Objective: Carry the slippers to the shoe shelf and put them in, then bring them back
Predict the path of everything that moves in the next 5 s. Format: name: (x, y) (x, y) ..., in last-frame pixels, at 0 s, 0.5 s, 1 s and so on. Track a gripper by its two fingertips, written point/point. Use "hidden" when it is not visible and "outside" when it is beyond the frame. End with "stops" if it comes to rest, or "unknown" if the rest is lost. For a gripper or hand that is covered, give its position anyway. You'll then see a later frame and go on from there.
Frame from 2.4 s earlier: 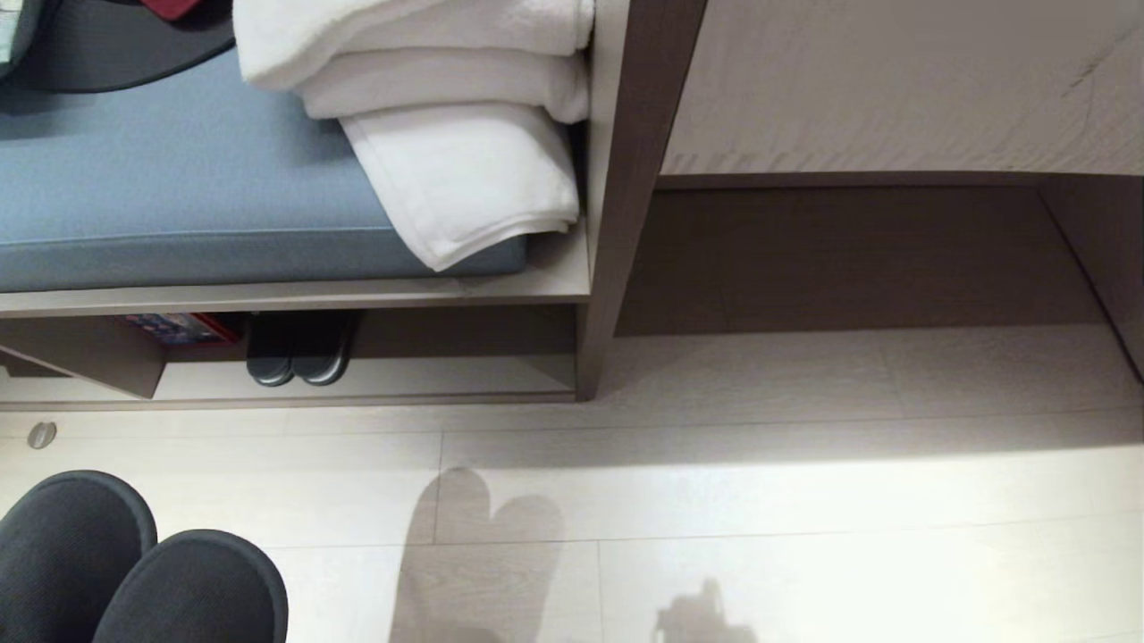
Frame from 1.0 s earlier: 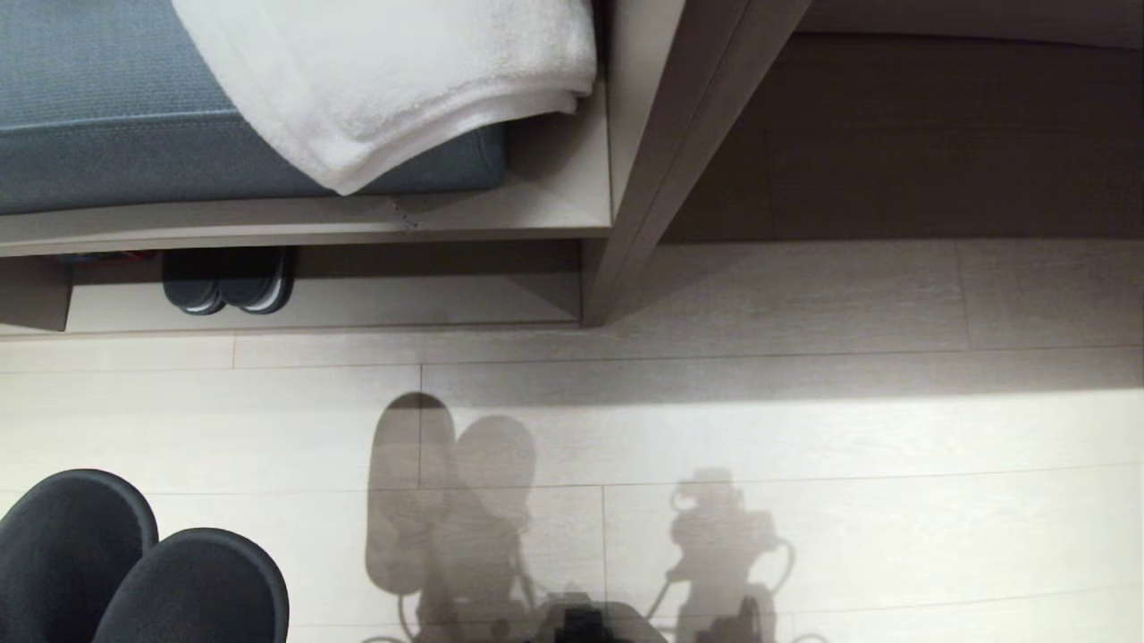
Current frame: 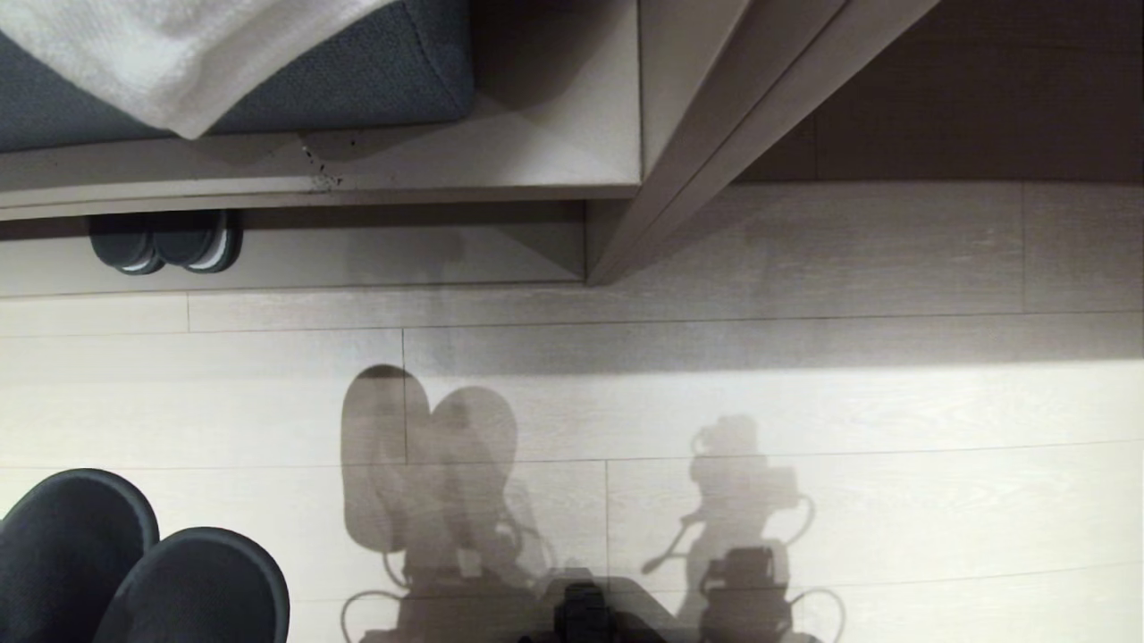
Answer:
dark slipper: (66, 563) (66, 563) (60, 560) (23, 544) (41, 536) (59, 528) (85, 527) (130, 506) (161, 457) (183, 409) (204, 371)
dark slipper: (193, 602) (193, 602) (186, 600) (137, 589) (159, 579) (180, 568) (214, 561) (247, 535) (272, 482) (295, 436) (319, 392)
robot's left gripper: outside outside outside outside (1, 576)/(7, 577) (90, 556)/(95, 556) (133, 543)/(138, 543) (186, 511)/(191, 510) (214, 432)/(218, 431) (222, 391)/(226, 391) (253, 357)/(256, 357)

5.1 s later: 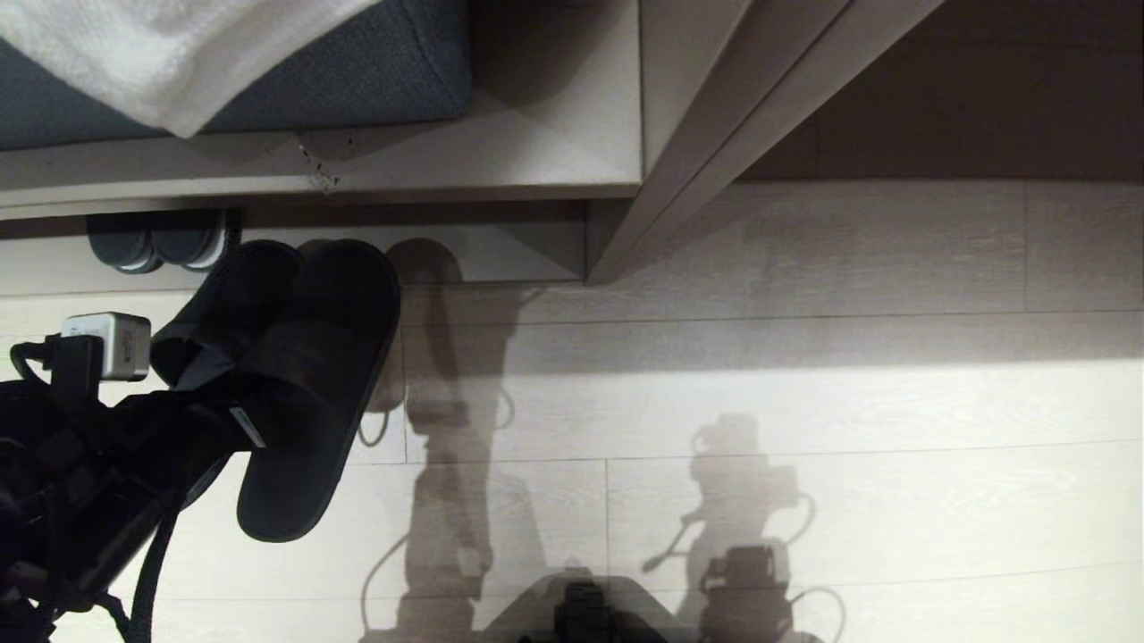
dark slipper: (207, 366) (242, 354) (276, 343) (299, 318) (307, 300) (312, 287) (310, 276) (308, 271) stops
dark slipper: (322, 386) (347, 371) (372, 356) (392, 326) (398, 305) (405, 292) (401, 279) (399, 274) (399, 270) stops
robot's left gripper: (258, 355)/(262, 354) (286, 339)/(289, 339) (322, 331)/(326, 330) (342, 307)/(345, 307) (350, 285)/(353, 284) (358, 272)/(361, 271) (354, 254)/(357, 254) (348, 247)/(351, 247) (347, 242)/(350, 242) (352, 231)/(354, 231) (350, 231)/(353, 231)

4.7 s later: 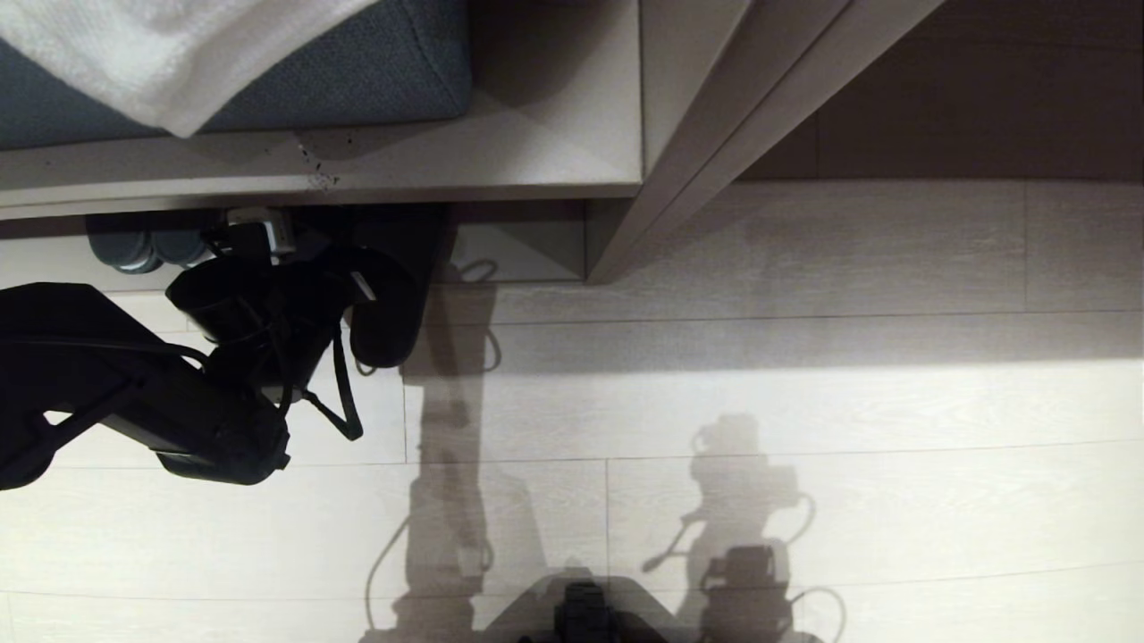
robot's left gripper: (351, 230)/(354, 230) (349, 231)/(352, 231) (337, 234)/(362, 232) (320, 233)/(378, 228) (307, 234)/(380, 229) (275, 224)/(358, 219) (275, 228)/(361, 224) (313, 224)/(395, 223) (295, 228)/(380, 230) (258, 217)/(351, 221) (189, 251)/(289, 254)

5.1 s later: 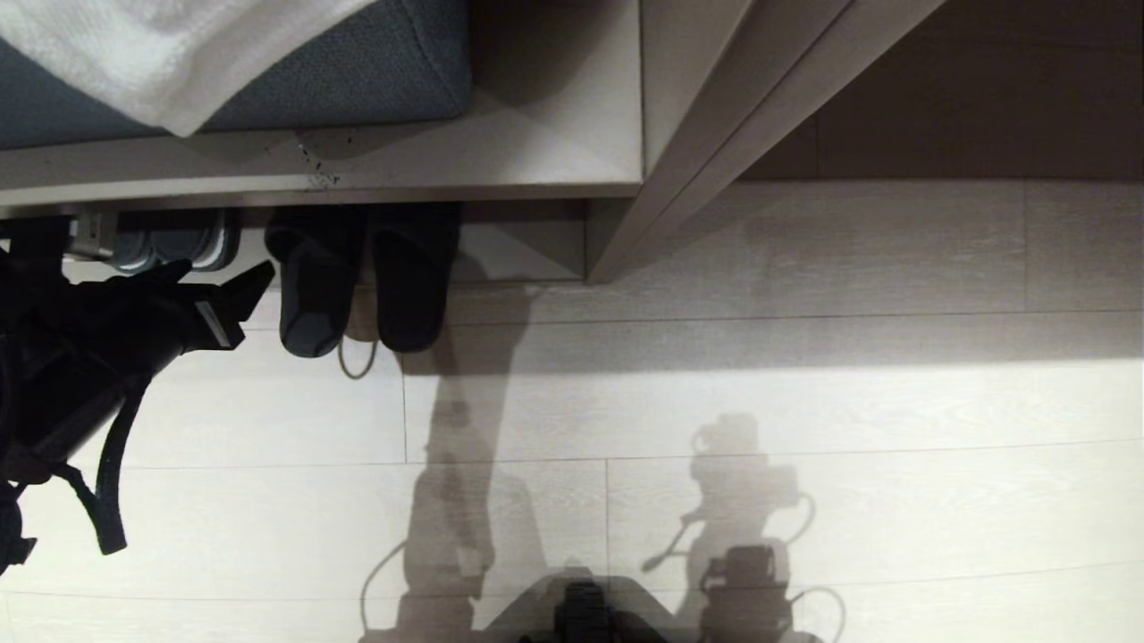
robot's left gripper: (181, 255)/(263, 256) (133, 275)/(138, 275) (15, 307)/(21, 307) outside outside outside outside outside outside outside outside

